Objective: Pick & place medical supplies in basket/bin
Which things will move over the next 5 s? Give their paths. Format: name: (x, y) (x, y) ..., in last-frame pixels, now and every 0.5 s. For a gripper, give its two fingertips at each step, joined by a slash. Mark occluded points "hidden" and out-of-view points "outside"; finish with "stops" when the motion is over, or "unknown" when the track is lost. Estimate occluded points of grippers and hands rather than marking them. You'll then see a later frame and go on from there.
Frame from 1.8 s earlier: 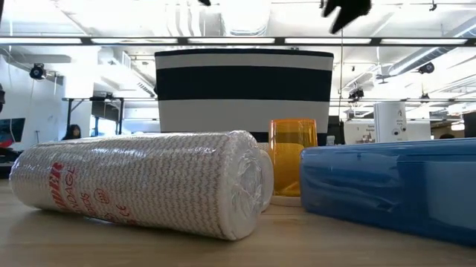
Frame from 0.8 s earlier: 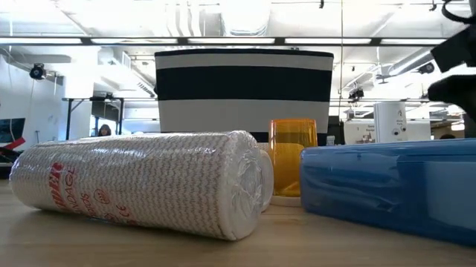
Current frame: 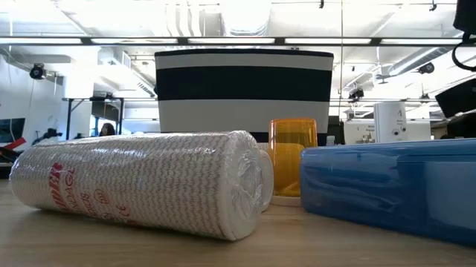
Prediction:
plastic-wrapped bandage roll with red print: (143, 182) (143, 182) (143, 182) (143, 182) (143, 182) (145, 182) (146, 183) (132, 178) (119, 174) hidden hidden
robot's left gripper: outside outside (89, 10)/outside (39, 48)/(26, 14) (69, 77)/(17, 59) (112, 118)/(50, 109) (127, 149)/(64, 148) (121, 204)/(51, 225) (73, 120)/(50, 116) (193, 10)/(199, 6) (195, 32)/(205, 32)
robot's right gripper: outside outside outside (240, 32)/(251, 42) (256, 5)/(266, 18) (280, 3)/(287, 16) (283, 1)/(288, 14) (284, 4)/(288, 14) outside/(297, 2) outside outside

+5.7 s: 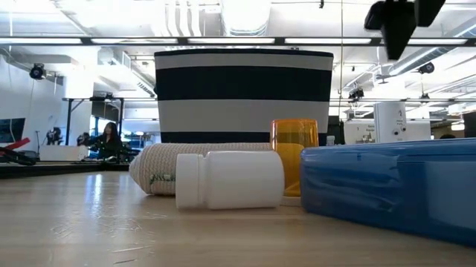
orange pill bottle: (294, 162) (294, 162) (287, 157) (281, 151) hidden hidden hidden hidden hidden hidden hidden
white pill bottle: (231, 180) (228, 179) (222, 180) (216, 180) (182, 181) (148, 182) (147, 182) (153, 183) (160, 184) stops
robot's left gripper: outside (39, 28)/outside (2, 28)/outside (9, 36)/outside (18, 35)/outside (53, 44)/(47, 19) (171, 101)/(176, 92) (202, 144)/(201, 146) (196, 161)/(196, 163) (196, 158)/(196, 162) (189, 169)/(190, 173)
robot's right gripper: (421, 29)/(392, 62) (330, 74)/(320, 115) (272, 138)/(289, 155) (269, 124)/(279, 135) outside (244, 20)/(264, 32) (258, 20)/(267, 27) (265, 29)/(273, 33) stops

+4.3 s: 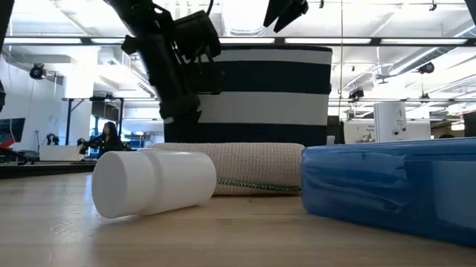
small white gauze roll: hidden hidden hidden hidden hidden (168, 78) (198, 47) hidden hidden hidden hidden
robot's left gripper: (198, 148)/(200, 151) (193, 168)/(192, 173) (195, 154)/(197, 158) (189, 172)/(192, 178) (175, 165)/(176, 165) (177, 14)/(178, 11) (196, 52)/(201, 48) (136, 33)/(131, 22) (140, 92)/(110, 88) (140, 176)/(105, 184) (112, 163)/(95, 165)
robot's right gripper: (265, 27)/(274, 32) (264, 27)/(273, 33) (265, 35)/(274, 40) (263, 38)/(272, 42) (261, 34)/(269, 38) (255, 9)/(263, 12) (255, 7)/(266, 12) (262, 15)/(272, 15) (268, 23)/(275, 22) stops

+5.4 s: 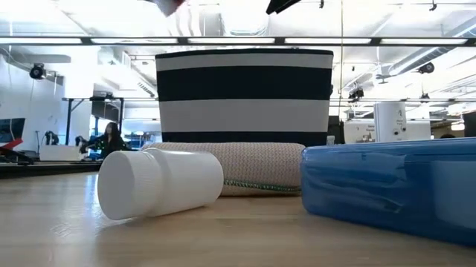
robot's left gripper: (176, 11)/(181, 5) (197, 44)/(209, 39) (156, 20)/outside (132, 61)/(144, 25) (140, 129)/(162, 115) (112, 103)/(125, 91) (45, 115)/(55, 100) (48, 103)/(49, 85) (34, 103)/(28, 87) (33, 105)/(25, 91) (59, 93)/(48, 77)
robot's right gripper: (268, 14)/(275, 13) (272, 16)/(281, 15) (280, 25)/(289, 24) (281, 31)/(289, 29) (291, 27)/(300, 27) (327, 8)/(335, 27) (336, 68)/(357, 89) (281, 136)/(315, 150) (267, 172)/(292, 172) (262, 151)/(265, 152) (270, 17)/(275, 20)

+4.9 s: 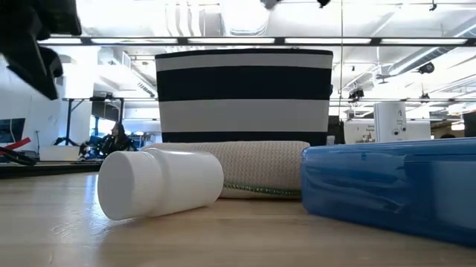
flat white dressing packet: hidden hidden hidden hidden hidden hidden hidden (206, 45) (199, 7) hidden hidden
robot's left gripper: (54, 96)/(44, 82) (87, 100)/(66, 91) (166, 146)/(158, 149) (180, 135)/(163, 137) (178, 170)/(162, 176) (179, 176)/(164, 182) (167, 171)/(155, 174) (161, 28)/(157, 6) (189, 47)/(198, 42) (187, 48)/(193, 47) (123, 39)/(143, 29)
robot's right gripper: (261, 7)/(265, 10) (263, 7)/(281, 21) (274, 8)/(295, 21) (278, 11)/(298, 21) (280, 21)/(299, 29) (277, 21)/(297, 29) (275, 20)/(295, 28) (268, 10)/(286, 18) outside outside outside/(301, 4)

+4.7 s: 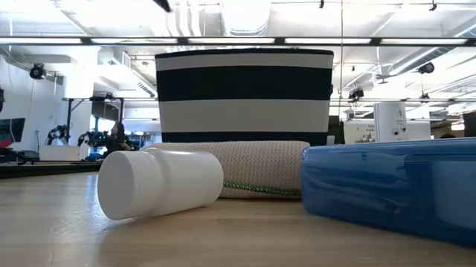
robot's left gripper: (171, 12)/(181, 0) (121, 86)/(147, 76) (143, 154)/(173, 148) (153, 168)/(176, 168) (138, 59)/(145, 50) outside (189, 24)/(200, 14) (152, 6)/outside (106, 22)/outside (101, 23)/outside (99, 24)/outside
robot's right gripper: outside (284, 2)/(303, 7) (288, 8)/(306, 11) (288, 9)/(306, 11) (288, 9)/(306, 11) (286, 7)/(304, 9) (296, 17)/(313, 18) (317, 18)/(323, 39) (244, 67)/(263, 95) (217, 140)/(244, 149) (219, 155)/(242, 159)

